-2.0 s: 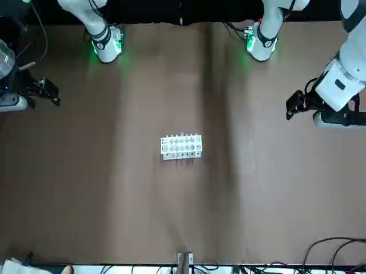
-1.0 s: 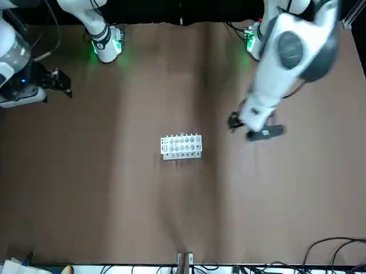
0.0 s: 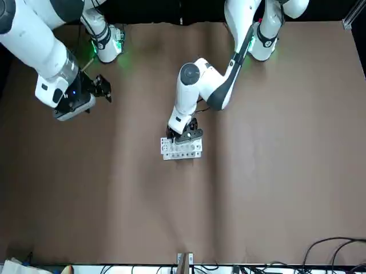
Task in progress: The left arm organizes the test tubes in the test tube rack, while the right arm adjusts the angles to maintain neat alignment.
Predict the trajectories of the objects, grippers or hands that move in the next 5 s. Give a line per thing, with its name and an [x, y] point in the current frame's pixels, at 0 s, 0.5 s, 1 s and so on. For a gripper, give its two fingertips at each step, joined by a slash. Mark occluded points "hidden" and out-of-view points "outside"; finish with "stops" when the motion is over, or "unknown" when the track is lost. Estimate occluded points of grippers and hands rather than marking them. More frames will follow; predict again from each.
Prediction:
left gripper: [110, 102]/[89, 112] [109, 105]/[87, 116] [108, 107]/[86, 118] stops
right gripper: [172, 142]/[185, 143] [175, 140]/[186, 141] [177, 139]/[186, 140] [178, 138]/[185, 139] stops

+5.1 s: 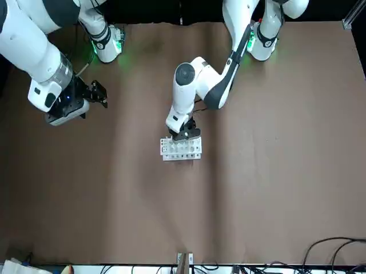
clear glass test tube: [181, 142] [182, 138] [184, 133] [187, 136] [184, 139] [183, 140] [182, 141] [182, 142] [181, 144] stops
right gripper: [179, 136]/[184, 138] [180, 131]/[185, 132] [182, 126]/[187, 127] [185, 129]/[190, 130] [182, 132]/[187, 133] [181, 134]/[186, 135] [181, 135]/[185, 136] [180, 136]/[184, 137] [179, 137]/[183, 138] [177, 139]/[182, 140] [173, 141]/[184, 141]

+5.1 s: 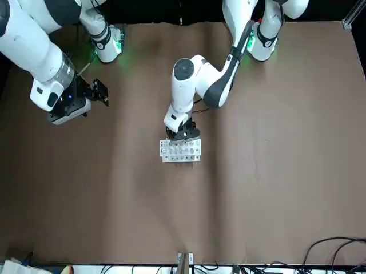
left gripper: [108, 106]/[86, 116] [139, 99]/[119, 109] [178, 104]/[161, 111] [180, 116]/[165, 123] [183, 129]/[169, 134] [182, 138]/[171, 143] [177, 142]/[168, 145] [174, 145]/[166, 148] [175, 144]/[168, 147] [176, 143]/[170, 147] [138, 133]/[131, 136]
right gripper: [172, 142]/[185, 142] [178, 145]/[195, 143] [220, 136]/[241, 136] [247, 127]/[270, 126] [274, 117]/[299, 117] [292, 111]/[319, 111] [294, 110]/[320, 112] [296, 110]/[322, 112] stops

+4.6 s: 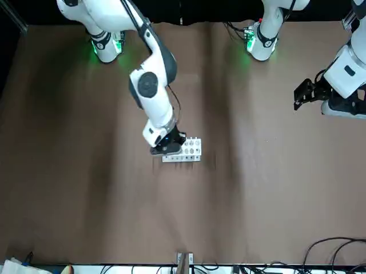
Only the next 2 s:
left gripper: [177, 143]/[170, 147] [128, 131]/[121, 133] [82, 117]/[74, 118] [71, 96]/[62, 97] [73, 90]/[52, 94]
right gripper: [296, 110]/[322, 112] [297, 107]/[323, 110] [297, 105]/[324, 108] [301, 101]/[328, 106] [302, 100]/[329, 105]

